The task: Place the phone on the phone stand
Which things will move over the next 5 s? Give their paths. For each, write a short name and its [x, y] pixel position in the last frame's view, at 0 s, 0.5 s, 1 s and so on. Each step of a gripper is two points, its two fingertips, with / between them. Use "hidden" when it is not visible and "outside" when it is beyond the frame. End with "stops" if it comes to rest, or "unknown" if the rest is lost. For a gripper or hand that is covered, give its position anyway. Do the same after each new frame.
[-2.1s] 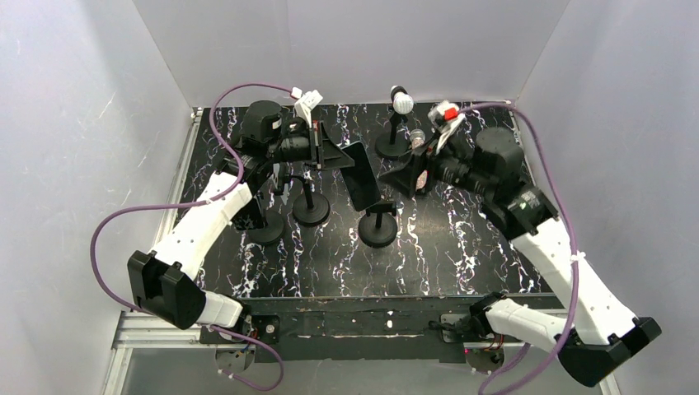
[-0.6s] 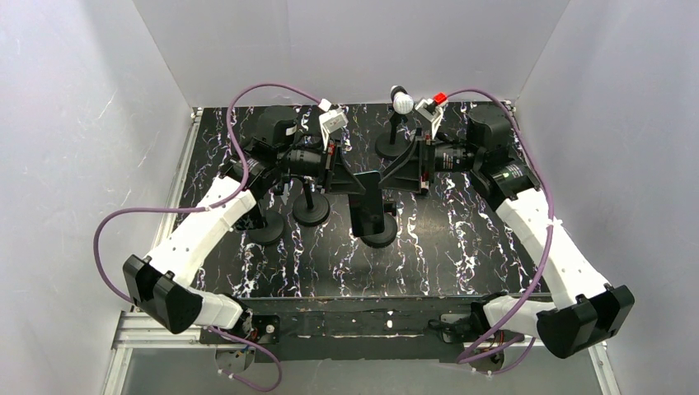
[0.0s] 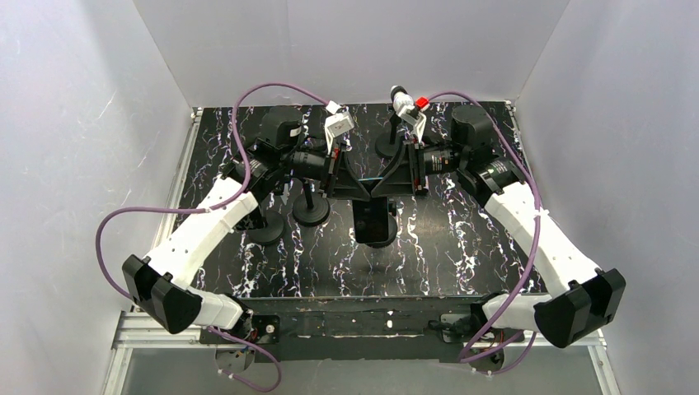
black phone with teal edge: [371, 211] [370, 212] [381, 204] [399, 194] [416, 185] [415, 184] [412, 183] [410, 182] [408, 181] [404, 180] [400, 180]
robot's left gripper: [370, 195]/[370, 195] [370, 195]/[370, 197] [350, 165]/[366, 185] [346, 169]/[361, 174] [364, 202]/[374, 205] [363, 206]/[371, 208] [363, 205]/[366, 207] [360, 200]/[374, 209] [365, 203]/[371, 206] [361, 204]/[368, 208] [362, 205]/[363, 206]
robot's right gripper: [371, 192]/[371, 186] [370, 191]/[370, 190] [378, 187]/[379, 185] [416, 170]/[418, 169] [427, 168]/[429, 167] [425, 165]/[427, 165] [422, 165]/[423, 165] [420, 165]/[422, 165] [421, 159]/[422, 158] [419, 157]/[420, 156] [405, 163]/[406, 162]

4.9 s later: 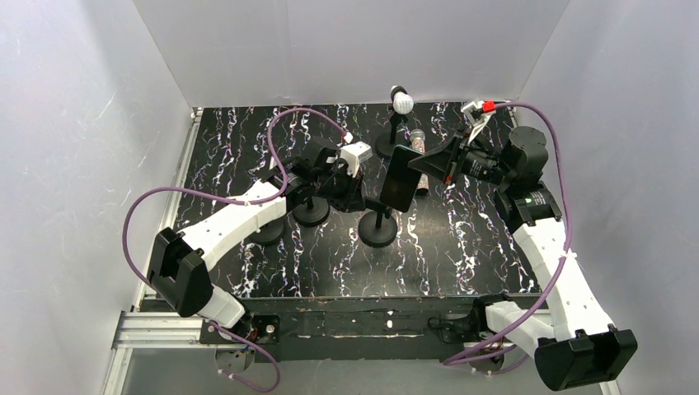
black phone with teal edge: [401, 179] [394, 183] [393, 183] [393, 183] [392, 184] [381, 196] [366, 216] [359, 220] [356, 214] [361, 208] [364, 207]
robot's right gripper: [410, 161]/[411, 160] [400, 166]/[400, 164] [399, 167]/[399, 165] [400, 167]/[401, 165] [399, 168]/[400, 166] [387, 178]/[387, 176] [374, 200]/[374, 197] [365, 213]/[364, 210] [360, 208]/[358, 206] [363, 195]/[361, 193] [366, 195]/[365, 192]

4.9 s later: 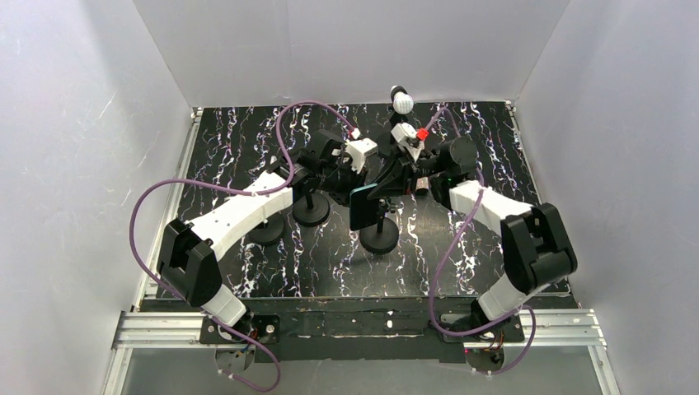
black phone with teal edge: [364, 207] [365, 207] [367, 208] [368, 207] [370, 201] [370, 198] [369, 196] [367, 193] [366, 190] [364, 186] [364, 183]
black phone stand with round base: [379, 227] [380, 227] [380, 227] [381, 227] [379, 223] [377, 220] [376, 218] [375, 215] [373, 212] stops
robot's left gripper: [363, 201]/[364, 202] [363, 201]/[364, 202] [363, 201]/[364, 202] [361, 199]/[362, 200] [358, 197]/[359, 197] [357, 194]/[358, 194] [354, 191]/[355, 191] [351, 189]/[353, 189] [350, 187]/[351, 187] stops
robot's right gripper: [367, 194]/[366, 192] [368, 195]/[368, 192] [372, 197]/[371, 195] [373, 194]/[373, 192] [377, 189]/[378, 187] [380, 187]/[381, 185] [377, 185]/[378, 183] [376, 183]/[378, 181] [375, 181]/[377, 179] [377, 176]/[379, 174] [372, 175]/[374, 173]

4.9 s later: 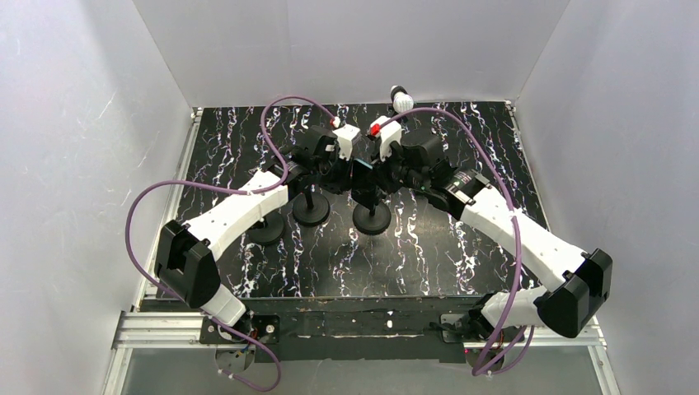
robot's left gripper: [345, 184]/[347, 184] [345, 183]/[346, 184] [345, 183]/[347, 184] [336, 179]/[350, 186] [344, 179]/[364, 194] [337, 175]/[359, 193] [333, 169]/[357, 186] [318, 160]/[345, 172] [233, 124]/[265, 117] [196, 186]/[226, 171] [196, 203]/[225, 188]
robot's right gripper: [373, 175]/[375, 173] [371, 174]/[373, 173] [369, 174]/[372, 172] [369, 175]/[371, 173] [373, 170]/[375, 169] [373, 172]/[377, 169] [376, 186]/[396, 169] [414, 168]/[439, 160] [447, 167]/[473, 172] [461, 188]/[489, 198] [464, 192]/[491, 200]

